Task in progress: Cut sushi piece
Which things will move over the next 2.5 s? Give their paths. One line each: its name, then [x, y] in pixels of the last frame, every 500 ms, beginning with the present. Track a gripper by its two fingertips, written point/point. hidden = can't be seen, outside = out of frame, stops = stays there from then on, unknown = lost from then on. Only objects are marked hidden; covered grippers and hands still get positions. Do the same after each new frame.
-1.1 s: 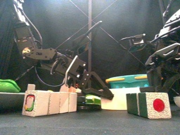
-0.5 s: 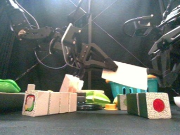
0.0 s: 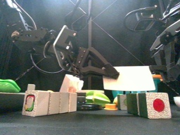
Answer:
toy cleaver with white blade: [132, 78] [133, 78] [134, 80] [135, 83] [133, 98] [133, 99]
left gripper: [118, 76]/[117, 75] [119, 76]/[118, 76] [121, 77]/[119, 76] [122, 80]/[121, 79] [120, 98]/[119, 97] [121, 97]/[120, 96]
right gripper: [170, 81]/[166, 80] [173, 81]/[169, 80] [175, 84]/[170, 83] [176, 90]/[172, 88] [175, 97]/[171, 96] [174, 102]/[170, 101]

